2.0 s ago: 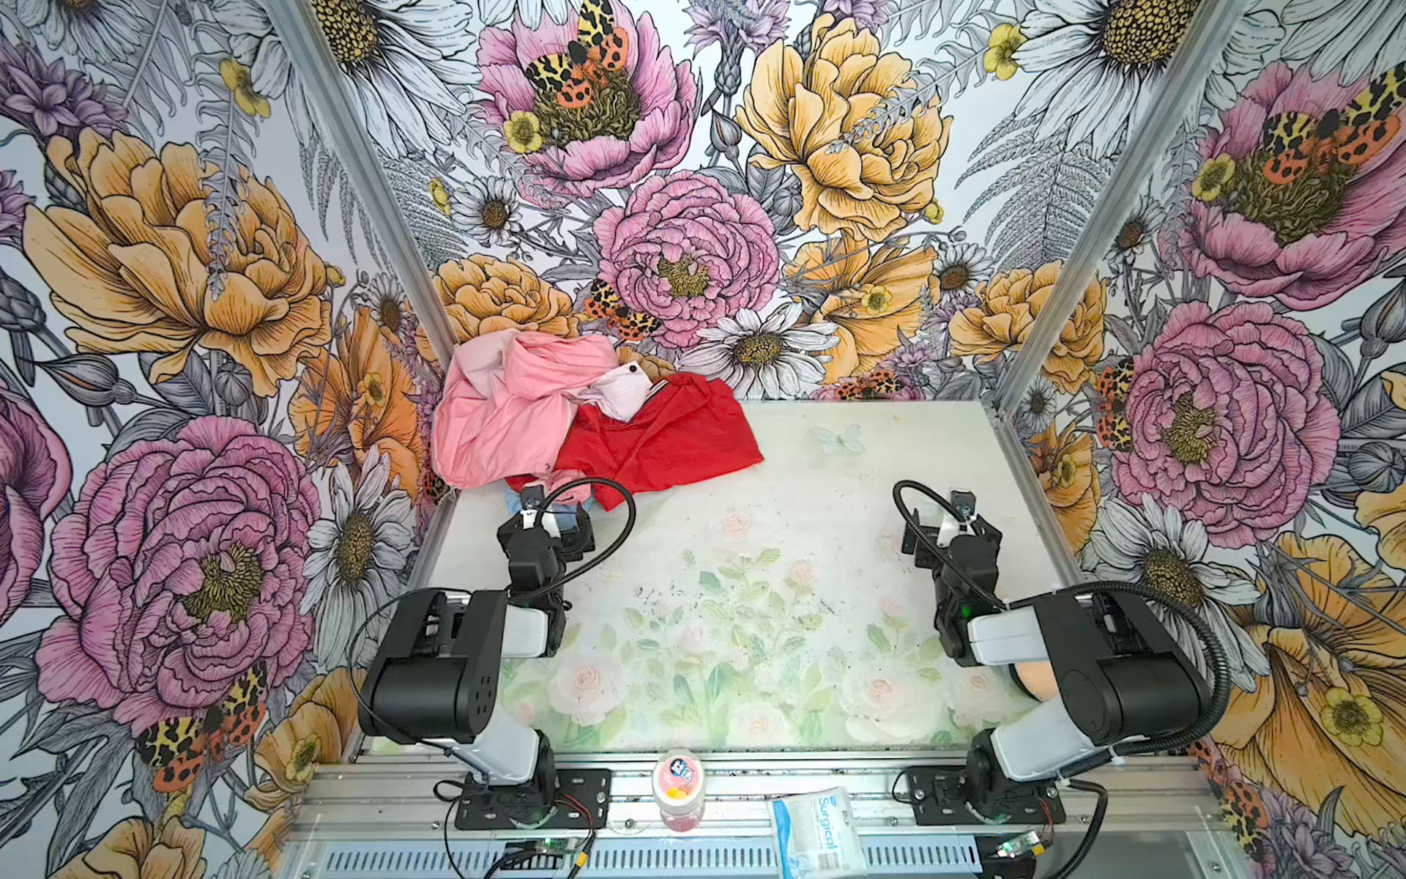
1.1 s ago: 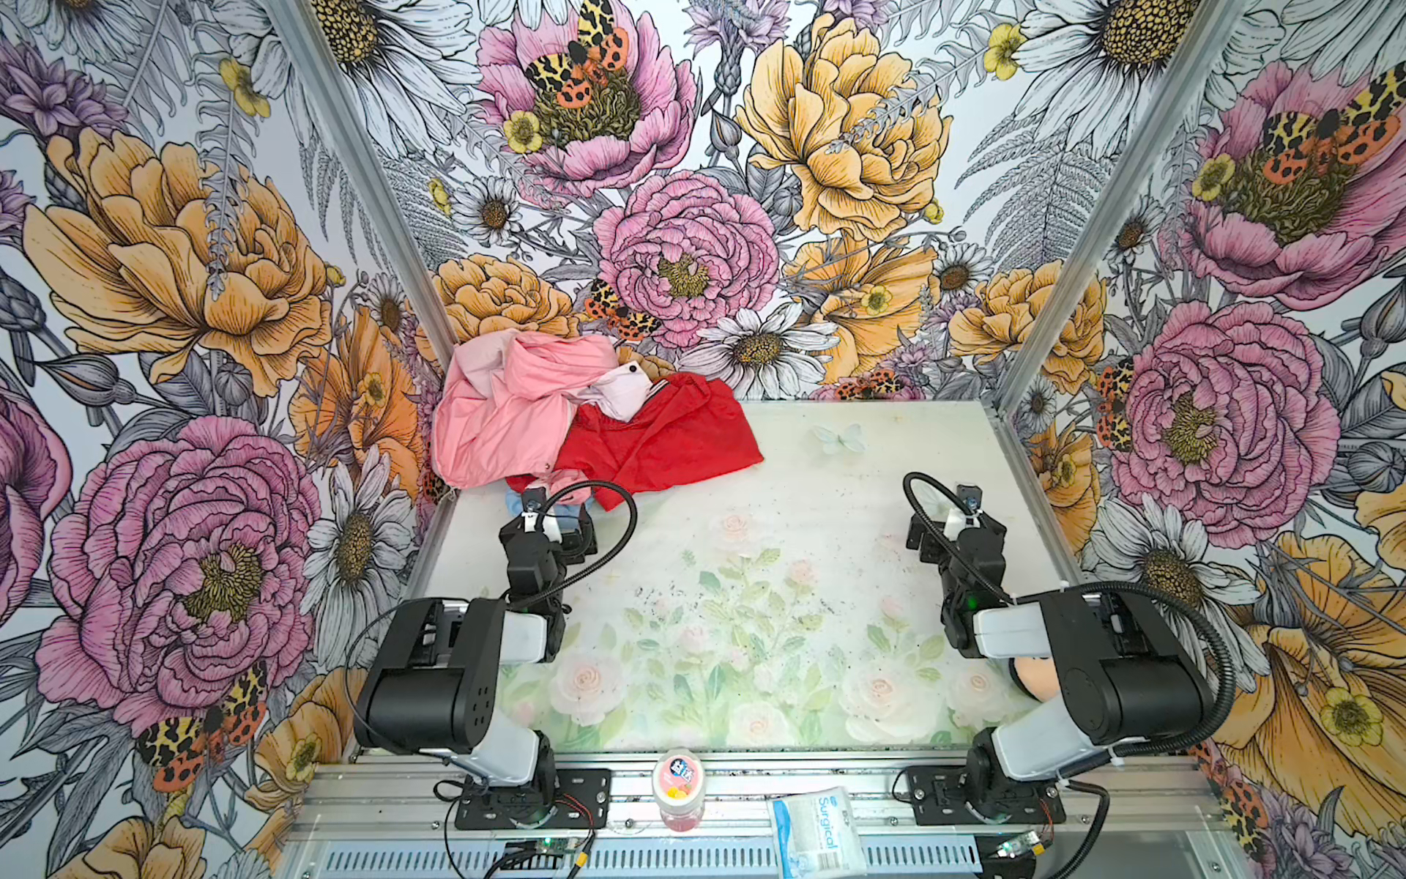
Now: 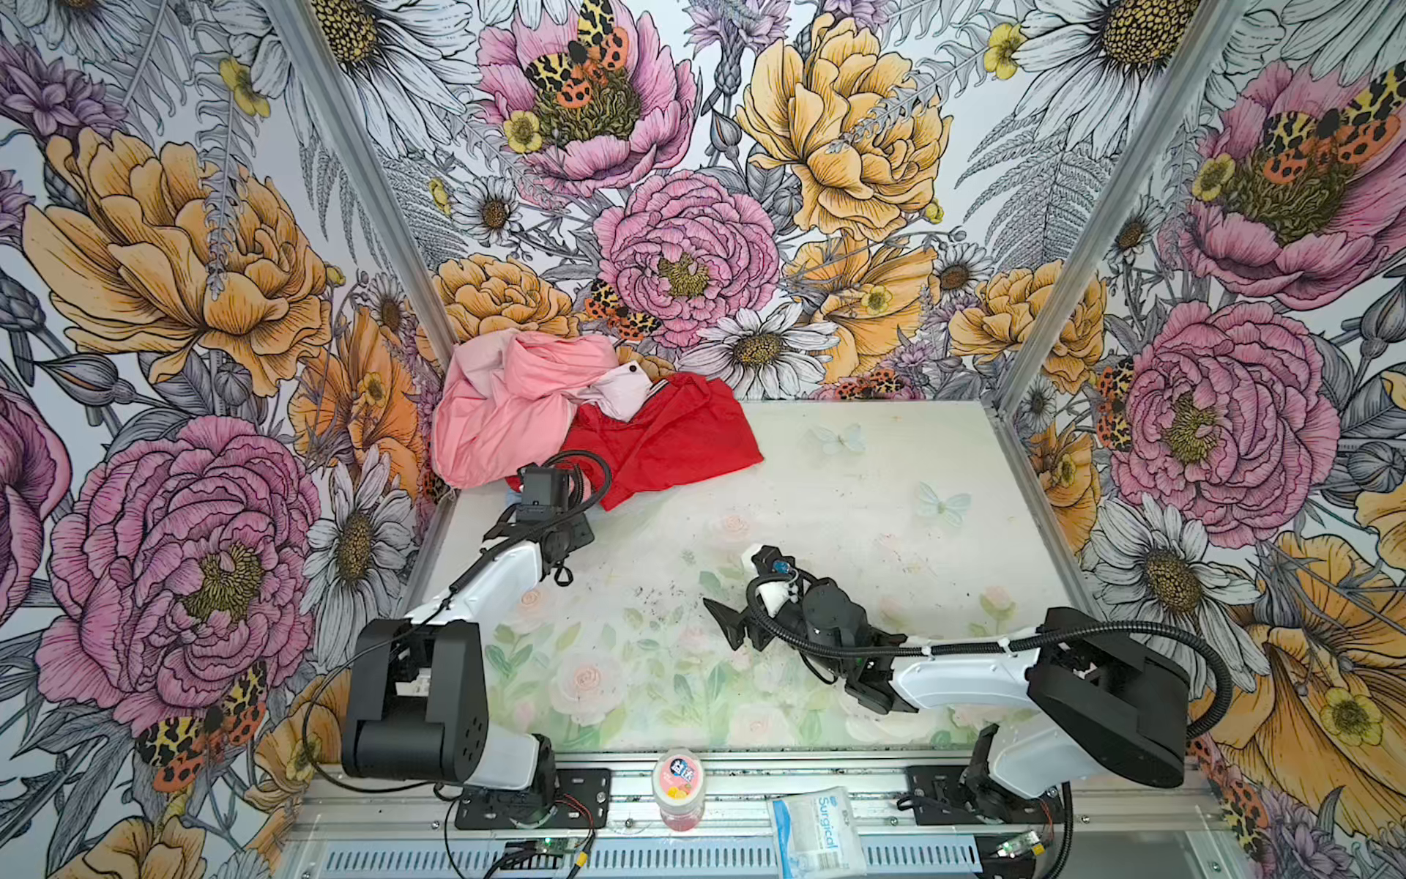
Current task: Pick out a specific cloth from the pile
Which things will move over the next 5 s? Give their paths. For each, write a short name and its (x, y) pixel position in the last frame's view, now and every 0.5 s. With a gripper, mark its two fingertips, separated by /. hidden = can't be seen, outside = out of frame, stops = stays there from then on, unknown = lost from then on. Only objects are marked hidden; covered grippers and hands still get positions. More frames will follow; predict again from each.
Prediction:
light blue cloth: (549, 499) (549, 499) (549, 499) (549, 499) (550, 498) (564, 482) (575, 492) (587, 538) (587, 545) (604, 516) (693, 403)
red cloth: (661, 439) (661, 439) (661, 439) (661, 439) (662, 439) (672, 433) (686, 438) (701, 457) (701, 459) (697, 462) (681, 472)
pink cloth: (510, 404) (510, 404) (510, 404) (510, 404) (509, 404) (506, 402) (507, 407) (512, 422) (514, 424) (515, 427) (519, 439)
robot's left gripper: (553, 536)/(577, 526) (557, 516)/(583, 507) (560, 519)/(588, 510) (568, 518)/(582, 513) (561, 499)/(562, 498) (537, 452)/(540, 451) (516, 348)/(519, 347) (570, 444)/(574, 443) (558, 470)/(575, 466) (550, 447)/(552, 446) (821, 196)/(823, 195)
robot's right gripper: (705, 601)/(748, 561) (708, 593)/(753, 553) (712, 588)/(758, 550) (718, 579)/(766, 544) (721, 575)/(769, 541) (723, 574)/(772, 540) (748, 548)/(798, 527) (748, 548)/(798, 528) (747, 551)/(796, 529) (746, 555)/(795, 534) (830, 519)/(883, 523)

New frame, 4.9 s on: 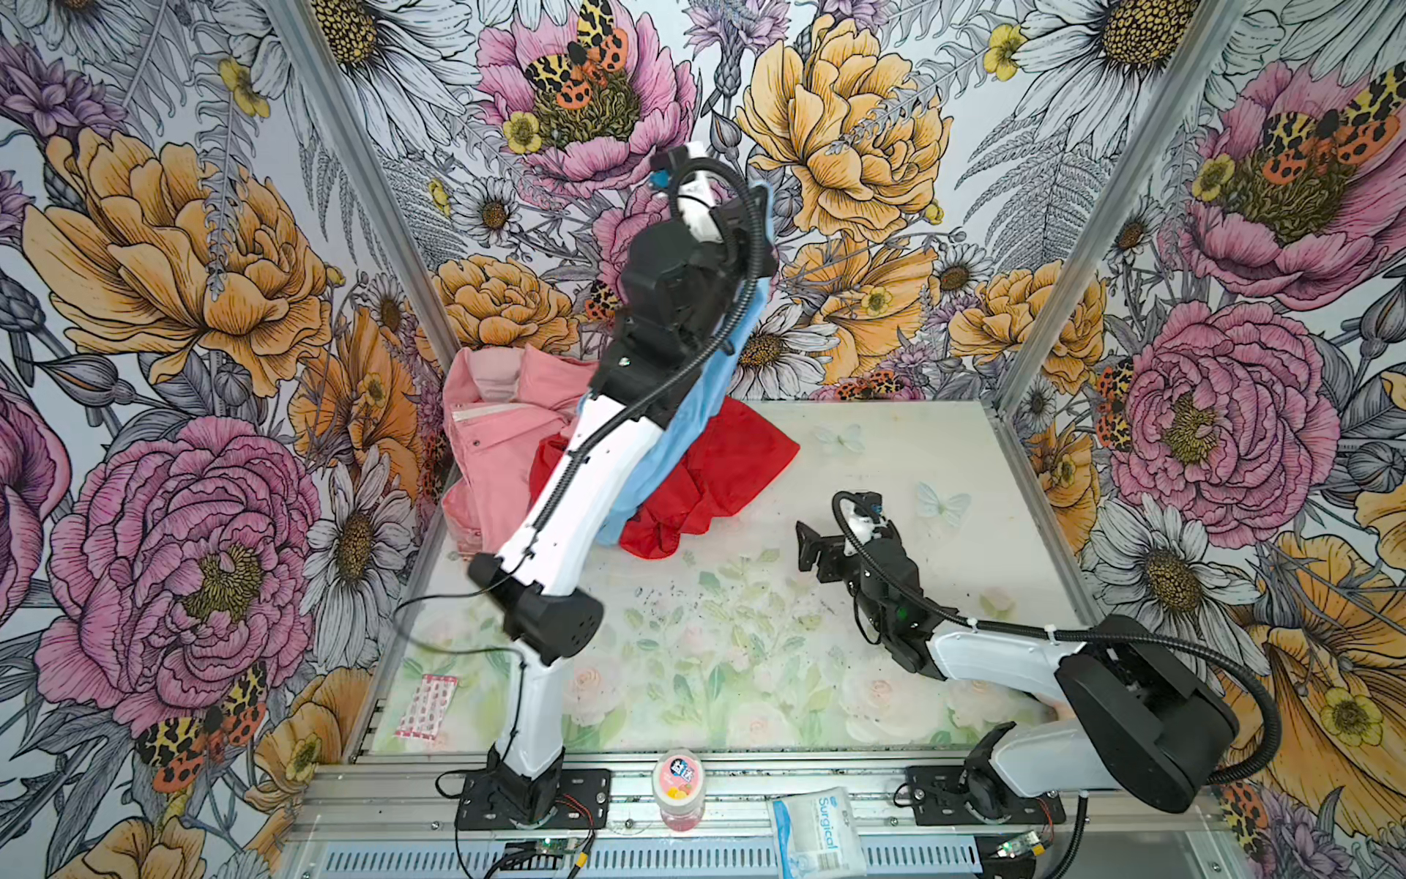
light blue cloth: (677, 389) (759, 459) (811, 504) (813, 505) (883, 411) (1066, 347) (934, 455) (932, 497) (934, 510) stops
robot's left gripper: (763, 195)/(765, 194) (799, 329)/(857, 341) (621, 451)/(679, 476) (612, 439)/(668, 461) (603, 434)/(660, 455) (597, 431)/(654, 450) (601, 430)/(657, 451) (636, 434)/(683, 466) (693, 469)/(727, 514) stops
robot's right gripper: (798, 525)/(850, 521) (853, 521)/(908, 530) (809, 500)/(859, 504) (803, 510)/(826, 508) (921, 348)/(925, 349) (1052, 222)/(1058, 222) (911, 371)/(915, 371) (1002, 423)/(1007, 423) (927, 458)/(930, 458) (941, 494)/(945, 495) (904, 489)/(962, 490)

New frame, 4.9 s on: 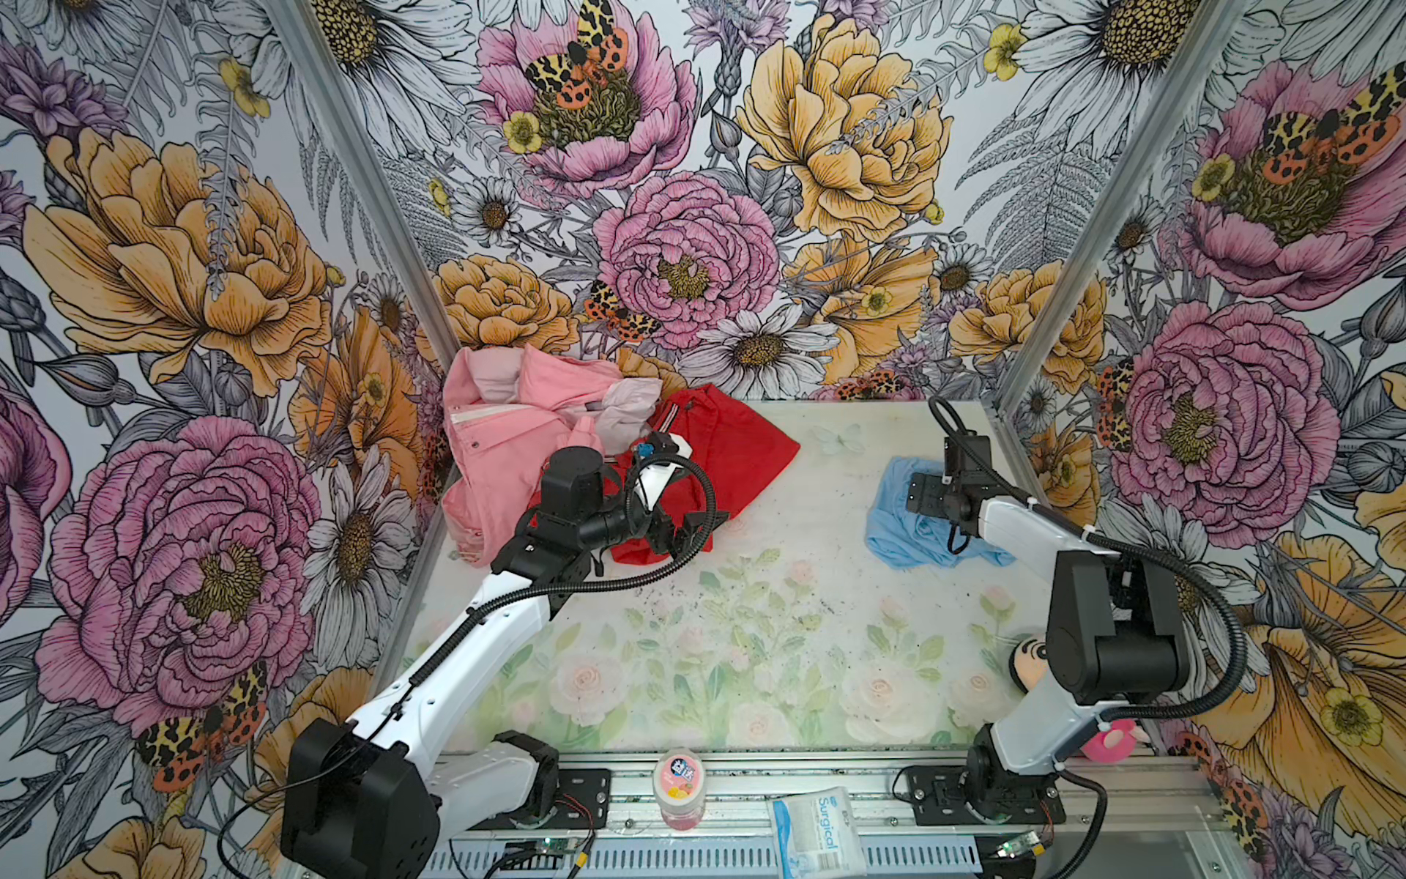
light blue cloth: (934, 512) (940, 508) (945, 505) (943, 505) (902, 512) (910, 506) (924, 506) (930, 508) (929, 508) (929, 493) (929, 461)
robot's left gripper: (692, 470)/(726, 515) (697, 474)/(731, 520) (699, 477)/(733, 523) stops
robot's right gripper: (916, 492)/(972, 501) (894, 521)/(947, 506) (882, 540)/(931, 517) (889, 536)/(908, 525) (847, 503)/(850, 502) (893, 476)/(897, 476) (959, 506)/(962, 507) (963, 494)/(1000, 502) (915, 487)/(960, 489) (908, 509)/(948, 510) (909, 458)/(946, 460)

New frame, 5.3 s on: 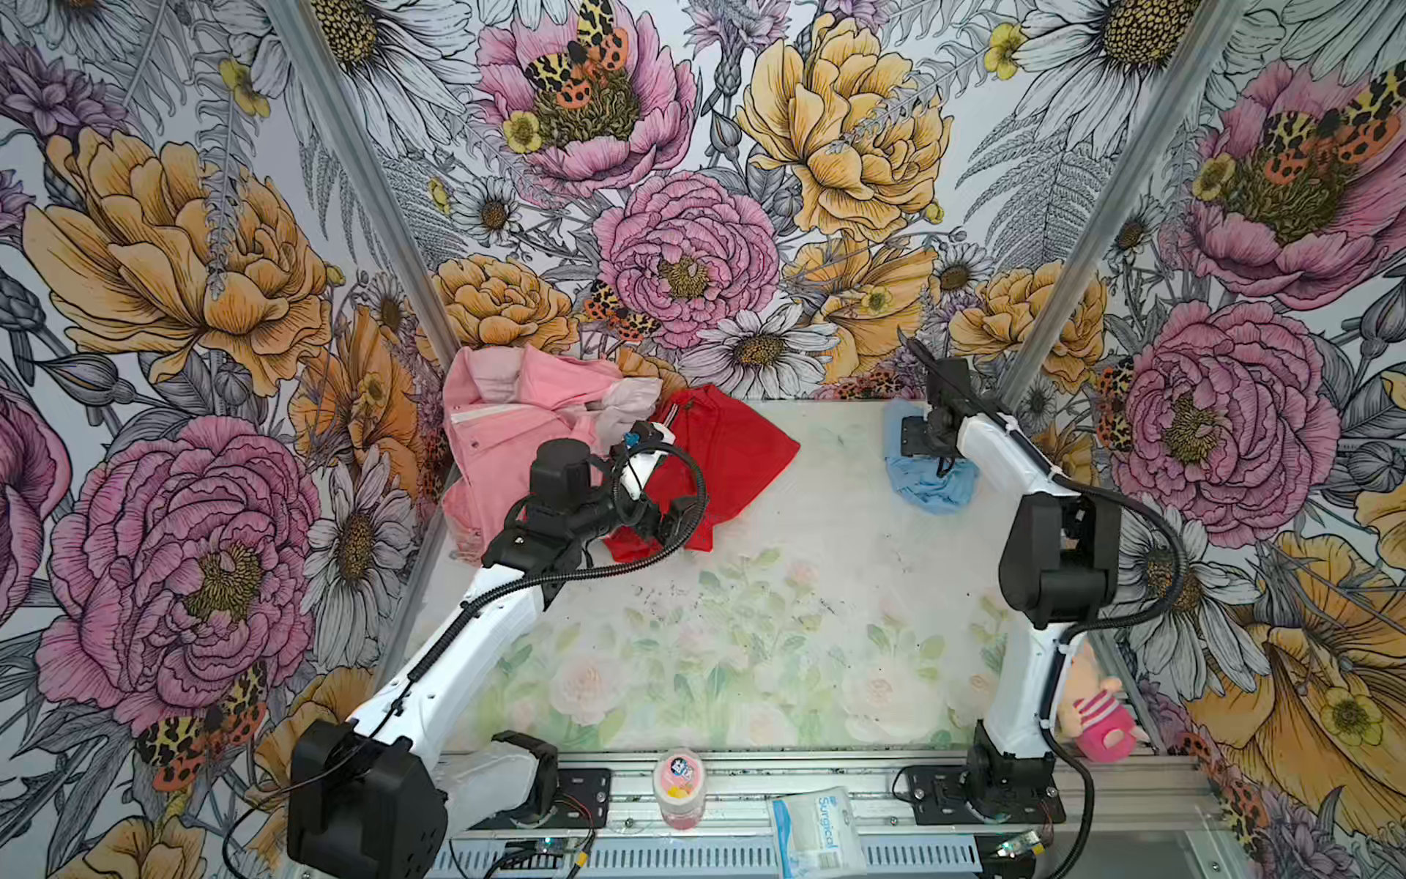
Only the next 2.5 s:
robot's left gripper: (666, 458)/(706, 498) (540, 450)/(605, 454) (483, 572)/(542, 548) (487, 541)/(544, 520) (512, 518)/(567, 505) (516, 514)/(572, 503)
robot's right gripper: (909, 442)/(951, 443) (924, 493)/(971, 494) (920, 548)/(979, 556) (919, 529)/(979, 535) (918, 515)/(974, 520) (913, 507)/(970, 512)

